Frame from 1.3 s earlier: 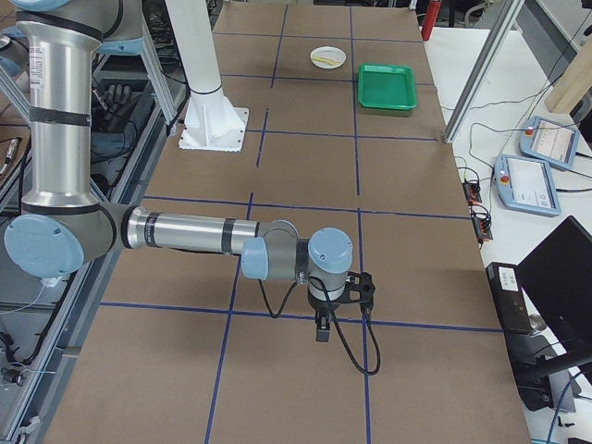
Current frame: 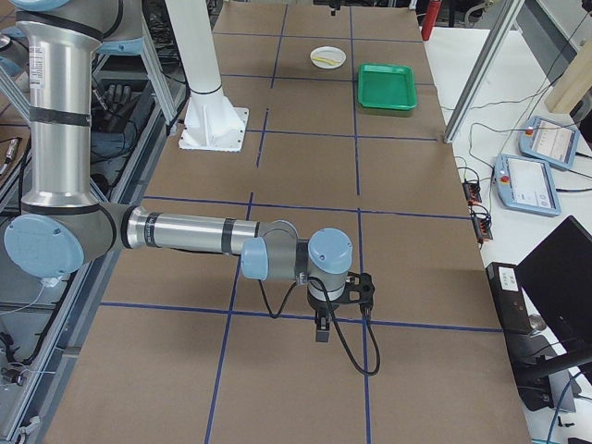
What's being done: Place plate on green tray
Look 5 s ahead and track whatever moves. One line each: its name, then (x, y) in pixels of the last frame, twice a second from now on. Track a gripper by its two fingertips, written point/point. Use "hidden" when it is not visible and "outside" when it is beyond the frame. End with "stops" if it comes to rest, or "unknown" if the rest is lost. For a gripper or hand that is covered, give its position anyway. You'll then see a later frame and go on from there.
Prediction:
white plate with yellow utensils: (327, 57) (327, 57) (327, 57) (327, 57) (335, 59) (345, 61) (354, 64) (382, 74) (382, 79) (382, 85) (382, 88)
right gripper: (333, 16)/(334, 12) (332, 33)/(332, 30) (331, 47)/(331, 44) (329, 50)/(330, 48) (335, 52)/(336, 50) (344, 54)/(345, 52) (353, 55)/(353, 53) (376, 64)/(375, 63) (375, 62)/(372, 60) (374, 60)/(368, 57) (373, 59)/(365, 55)

